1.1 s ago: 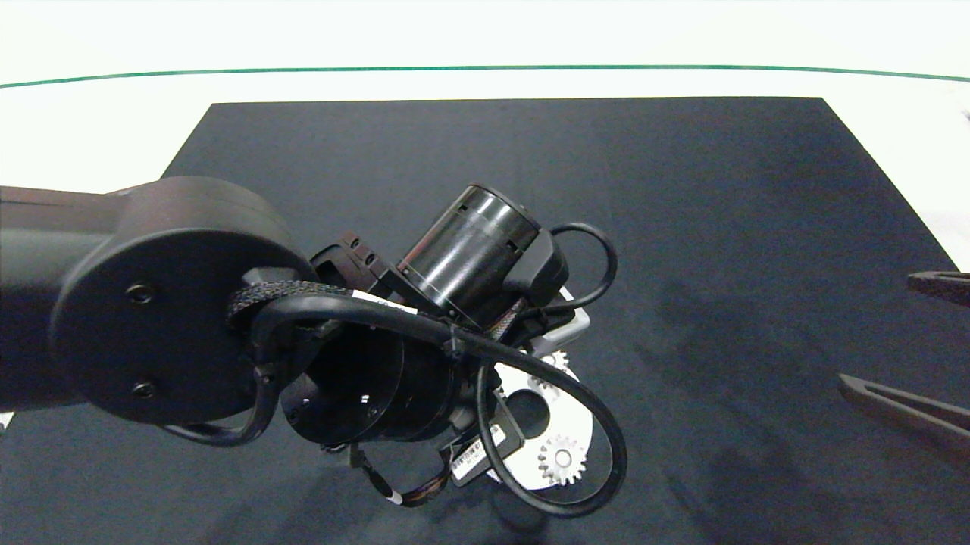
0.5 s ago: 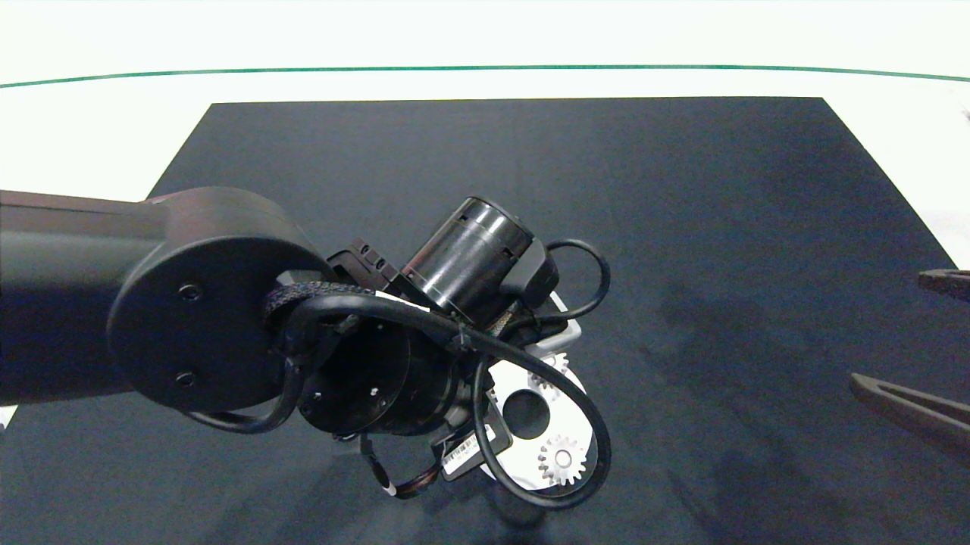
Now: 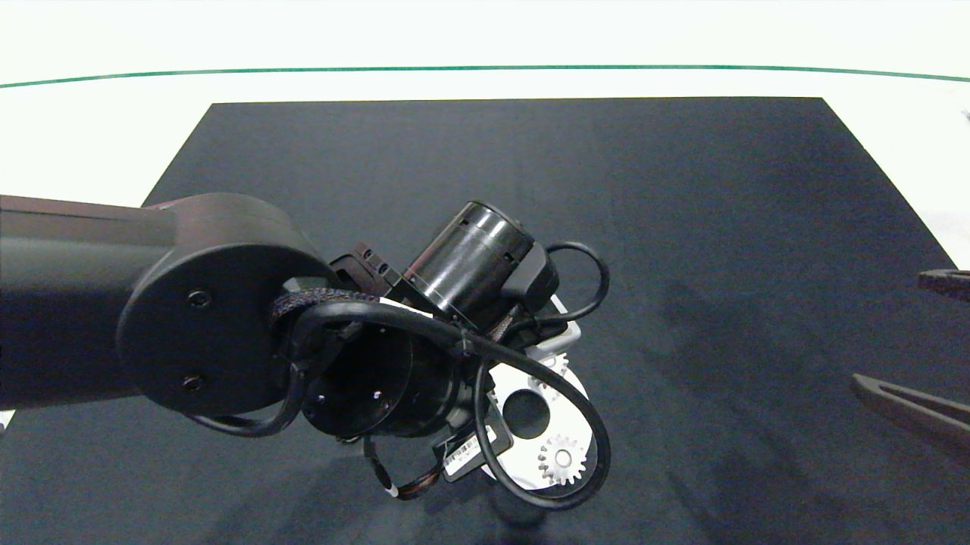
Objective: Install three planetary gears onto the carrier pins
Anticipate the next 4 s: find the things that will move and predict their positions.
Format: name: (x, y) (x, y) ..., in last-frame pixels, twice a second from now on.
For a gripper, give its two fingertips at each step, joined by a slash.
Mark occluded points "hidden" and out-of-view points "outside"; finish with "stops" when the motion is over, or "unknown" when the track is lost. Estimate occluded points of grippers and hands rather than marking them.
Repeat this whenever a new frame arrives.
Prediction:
robot's left gripper: (475, 395)/(477, 400) (472, 401)/(475, 407) (473, 395)/(476, 400) (464, 397)/(467, 402) (467, 396)/(470, 401) (469, 396)/(471, 402) (452, 353)/(494, 446) (439, 336)/(489, 427) (173, 226)/(282, 287)
robot's right gripper: (857, 367)/(933, 272) (857, 367)/(933, 272) (857, 367)/(933, 272) (855, 368)/(930, 273) (851, 370)/(927, 276) (851, 370)/(927, 276) (850, 372)/(926, 276) (875, 370)/(950, 269) (933, 325)/outside

